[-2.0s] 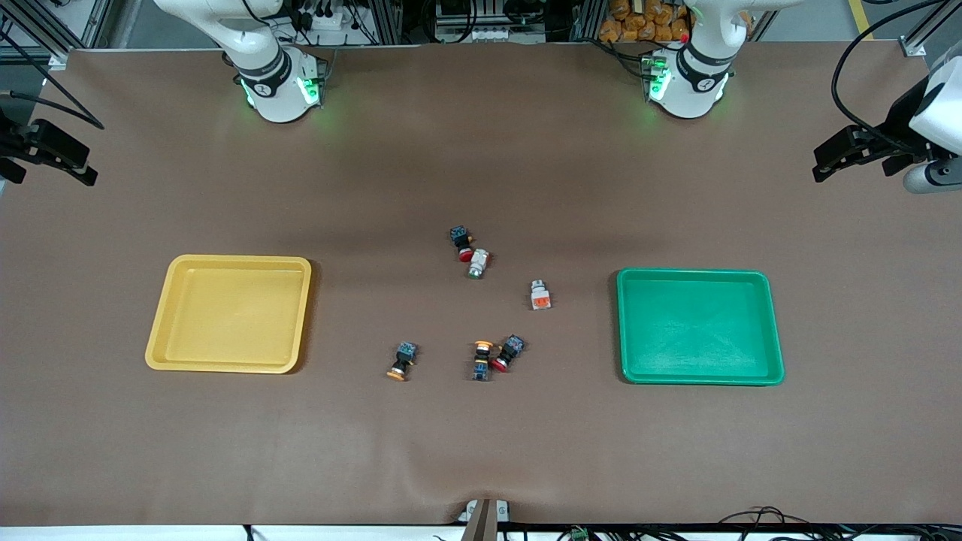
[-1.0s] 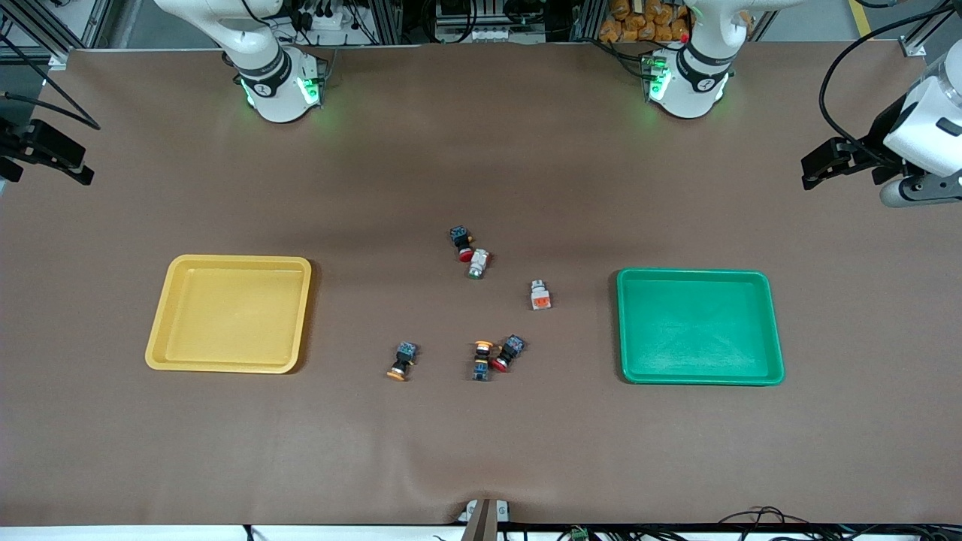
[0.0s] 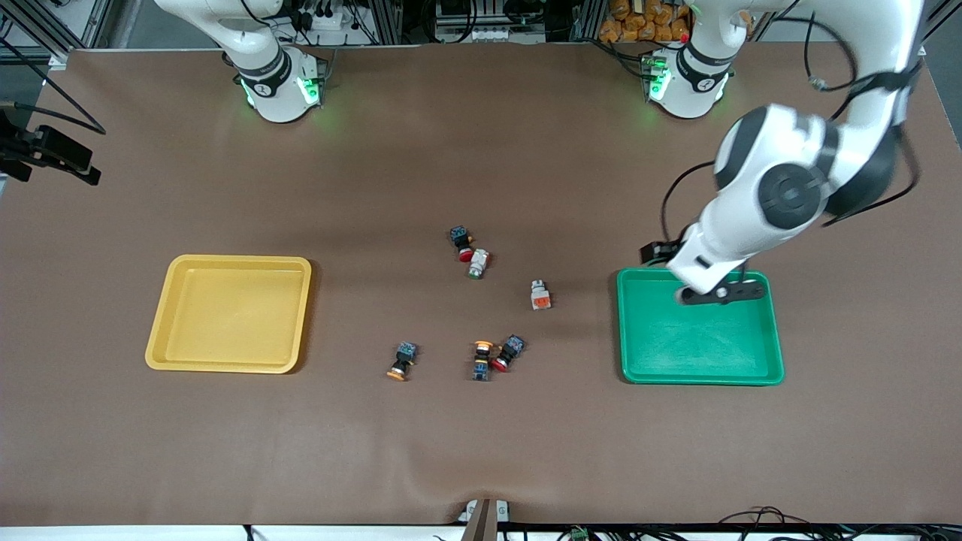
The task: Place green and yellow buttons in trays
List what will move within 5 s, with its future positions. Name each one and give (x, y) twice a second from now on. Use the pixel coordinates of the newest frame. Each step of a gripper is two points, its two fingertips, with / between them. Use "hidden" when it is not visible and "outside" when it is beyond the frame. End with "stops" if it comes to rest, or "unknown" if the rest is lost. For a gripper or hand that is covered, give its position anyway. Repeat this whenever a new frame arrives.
white button with orange block: (540, 295) (540, 295) hidden hidden (693, 329) (719, 331) (737, 339) stops
yellow-capped black button: (401, 361) (401, 361) (401, 361) (401, 361) (401, 361) (401, 361) (401, 361) (350, 350) (274, 335) (207, 321) (202, 315)
robot's left gripper: (653, 261)/(701, 256) (567, 281)/(608, 273) (527, 299)/(562, 292) (535, 306)/(552, 302) (627, 337)/(646, 334) (719, 342)/(738, 341) (735, 349)/(754, 348) (707, 349)/(749, 347) (582, 318)/(623, 307) (491, 283)/(525, 262) (481, 273)/(503, 242)
robot's right gripper: (31, 175)/(96, 178) (54, 201)/(115, 204) (98, 251)/(153, 253) (168, 281)/(212, 286) (272, 318)/(312, 331) (360, 339)/(398, 351) (381, 356)/(408, 364) (390, 361)/(405, 365) (283, 334)/(300, 339) (199, 318)/(215, 321) (178, 313)/(208, 316)

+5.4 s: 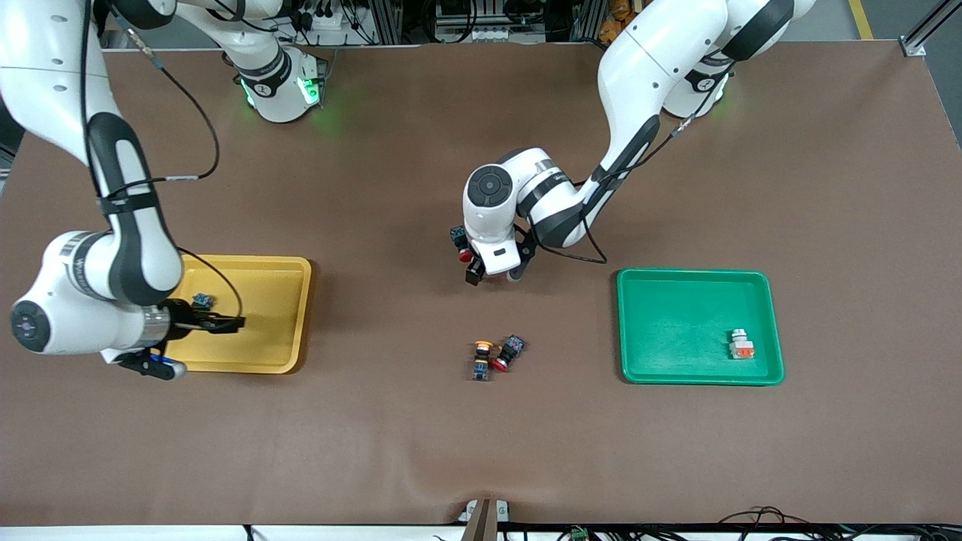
yellow-capped black button: (481, 359) (481, 359) (481, 359) (481, 359) (481, 359) (481, 359) (481, 359) (481, 359) (477, 360) (454, 365) (376, 371)
robot's left gripper: (478, 277)/(494, 244) (474, 277)/(489, 244) (473, 279)/(487, 247) (474, 277)/(484, 255) (521, 311)/(537, 289) (613, 338)/(635, 320) (661, 356)/(686, 341) (661, 362)/(691, 345) (672, 373)/(710, 354) (735, 362)/(781, 347) (825, 305)/(884, 298)
robot's right gripper: (206, 312)/(241, 321) (254, 314)/(289, 331) (267, 315)/(300, 332) (275, 317)/(308, 337) (335, 340)/(366, 363) (410, 359)/(441, 381) (438, 358)/(472, 370) (452, 359)/(484, 367) (461, 355)/(490, 361) (457, 366)/(471, 369) (366, 375)/(382, 379)

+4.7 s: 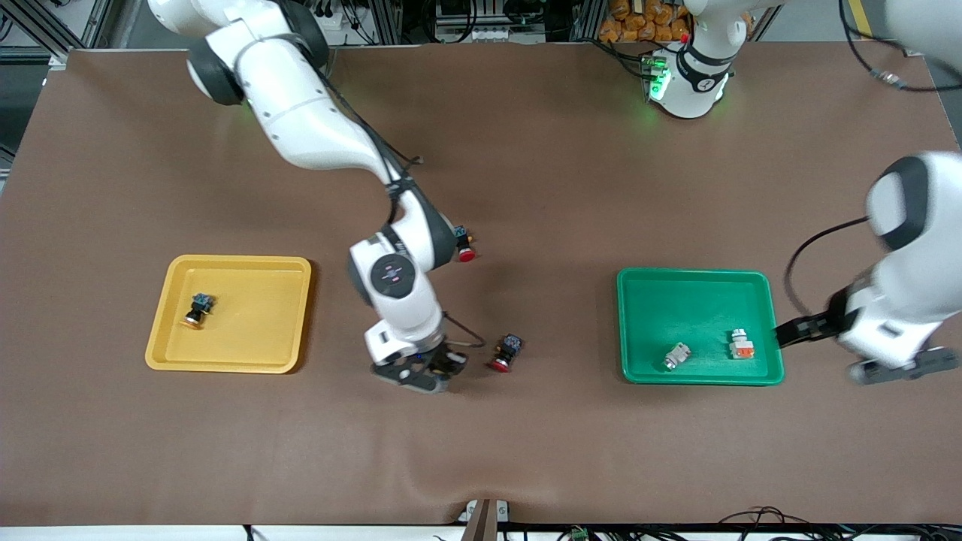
yellow-capped black button: (443, 367) (318, 371) (236, 342) (229, 334) (222, 326) stops
robot's left gripper: (784, 343)/(835, 333) (834, 263)/(897, 255) (837, 195)/(905, 189) (856, 178)/(923, 171) (848, 178)/(915, 172) (846, 178)/(914, 172) (816, 175)/(883, 173) (793, 172)/(858, 174) (797, 172)/(862, 173) (816, 170)/(882, 169) (817, 166)/(882, 165)
robot's right gripper: (431, 371)/(445, 375) (304, 372)/(320, 375) (226, 342)/(241, 342) (203, 344)/(234, 342) (150, 367)/(201, 361) (77, 327)/(139, 323) outside/(52, 257) (24, 228)/(88, 225) (16, 212)/(86, 206) (17, 199)/(87, 192) (24, 200)/(91, 191)

